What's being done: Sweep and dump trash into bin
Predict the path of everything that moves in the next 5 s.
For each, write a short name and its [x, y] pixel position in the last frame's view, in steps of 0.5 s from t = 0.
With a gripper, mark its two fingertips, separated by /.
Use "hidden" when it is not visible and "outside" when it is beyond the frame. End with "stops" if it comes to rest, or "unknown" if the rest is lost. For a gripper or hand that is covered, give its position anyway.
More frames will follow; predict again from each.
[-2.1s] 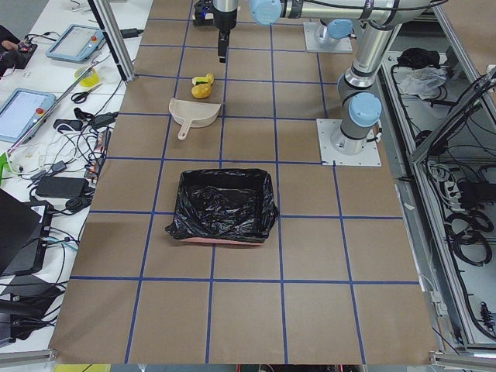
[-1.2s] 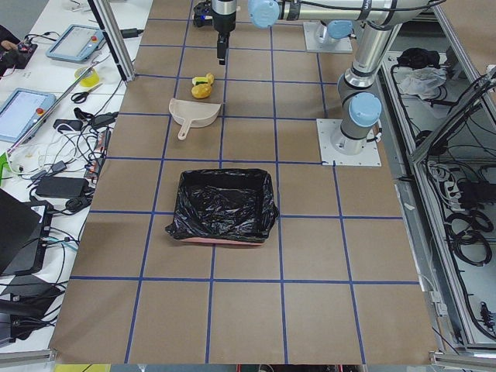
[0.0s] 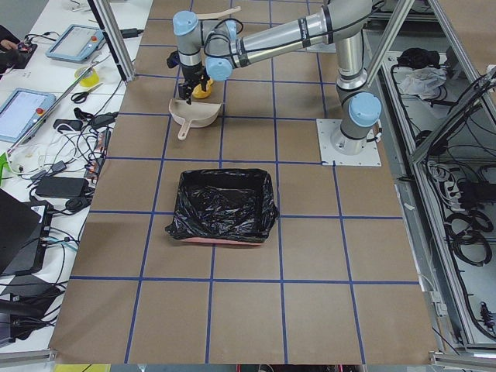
hand brush with black bristles: [211, 17] [211, 17] [211, 17] [211, 17] [211, 17] [211, 17] [211, 17] [211, 17] [211, 18] [209, 21] [206, 27]
robot's left gripper: [190, 103]/[204, 91] [180, 121]/[200, 114] [174, 122]/[195, 122] [174, 125]/[195, 128] [175, 129]/[195, 132] [176, 130]/[194, 133] [181, 132]/[188, 133] stops
robot's right gripper: outside outside outside [236, 5]/outside [233, 12]/[230, 4] [233, 16]/[231, 8] [234, 18]/[231, 10] [234, 19]/[232, 13] [233, 18]/[232, 14] [233, 17]/[232, 14] [227, 21]/[227, 18]

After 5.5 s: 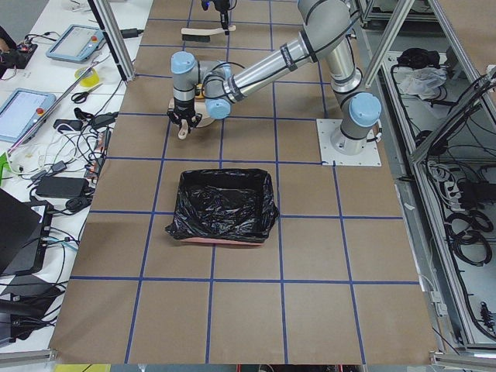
hand brush with black bristles: [203, 33] [209, 46] [215, 59] hidden hidden hidden hidden [214, 99] hidden hidden [205, 70]
orange-brown oval bread roll: [201, 91] [201, 91] [201, 91] [201, 92] [200, 95] [198, 98] [197, 103] [195, 107] stops
robot's right gripper: [227, 37]/[227, 34] [236, 53]/[236, 50] [241, 61]/[241, 58] [244, 67]/[245, 64] [244, 76]/[245, 73] [238, 89]/[239, 86] [235, 99]/[237, 96] [236, 107]/[238, 105] [241, 103]/[242, 101] [235, 91]/[237, 87] [228, 84]/[229, 81]

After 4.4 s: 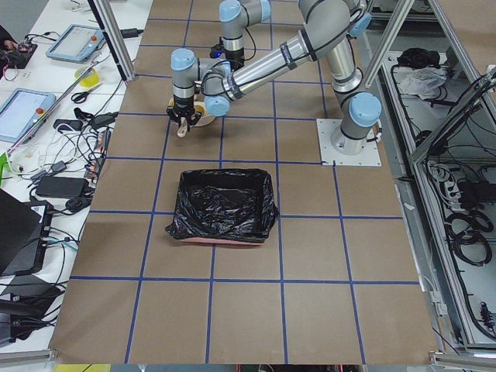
beige dustpan: [193, 113] [192, 112] [189, 107] [185, 96] [184, 94] [185, 100] [189, 113] [204, 148] [222, 183] [224, 200] [227, 217]
hand brush with black bristles: hidden hidden [201, 63] [190, 44] [195, 29] [200, 20] [205, 13] [206, 13] [207, 14] [209, 15] [211, 17]
orange-brown oval bread roll: [196, 109] [196, 108] [194, 106] [191, 101] [191, 100] [194, 106] [199, 118] [214, 152] [229, 183] [239, 186] [250, 189]
yellow sponge: [177, 102] [176, 101] [174, 97] [170, 89] [167, 87] [167, 97] [169, 113] [182, 147] [195, 178] hidden hidden
robot's left gripper: [181, 130]/[188, 131] [181, 128]/[188, 130] [180, 127]/[188, 129] [178, 122]/[186, 123] [175, 115]/[183, 116] [178, 122]/[186, 122] [185, 148]/[195, 148] [196, 183]/[207, 184] [207, 215]/[218, 216] [210, 237]/[222, 238] [191, 230]/[202, 231]
robot's right gripper: [238, 93]/[240, 90] [229, 85]/[230, 82] [221, 72]/[222, 68] [215, 49]/[215, 45] [218, 25]/[218, 22] [224, 15]/[225, 13] [227, 14]/[227, 11] stops

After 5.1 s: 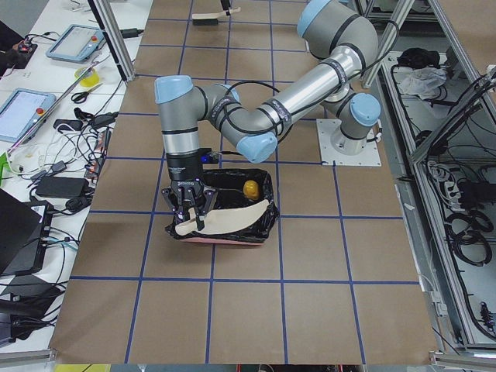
beige dustpan: [227, 219] [217, 204] [201, 175] [185, 146] [185, 134] [185, 123] [185, 111] [188, 113] stops
orange-brown oval bread roll: [251, 190] [254, 200] [254, 203] stops
robot's left gripper: [189, 229]/[201, 230] [173, 210]/[184, 213] [149, 166]/[159, 170] [152, 152]/[161, 156] [163, 138]/[172, 141] [171, 131]/[179, 132] [176, 132]/[184, 133] [181, 133]/[188, 134] [180, 134]/[190, 135] [175, 128]/[195, 128] [186, 109]/[208, 105]
robot's right gripper: [228, 17]/[228, 10] [229, 1]/outside outside outside outside outside outside outside stops

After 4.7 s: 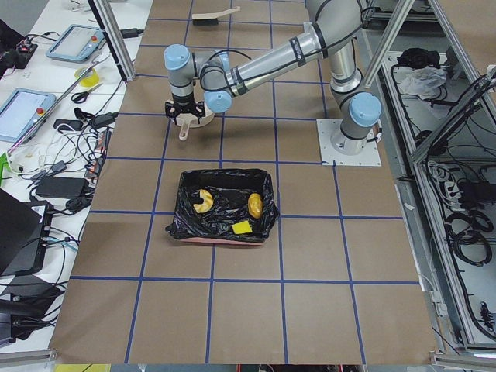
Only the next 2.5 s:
robot's left gripper: [177, 123]/[198, 122] [193, 102]/[215, 96] [210, 87]/[227, 75] [223, 78]/[230, 61] [227, 64]/[231, 49] [228, 64]/[231, 48]

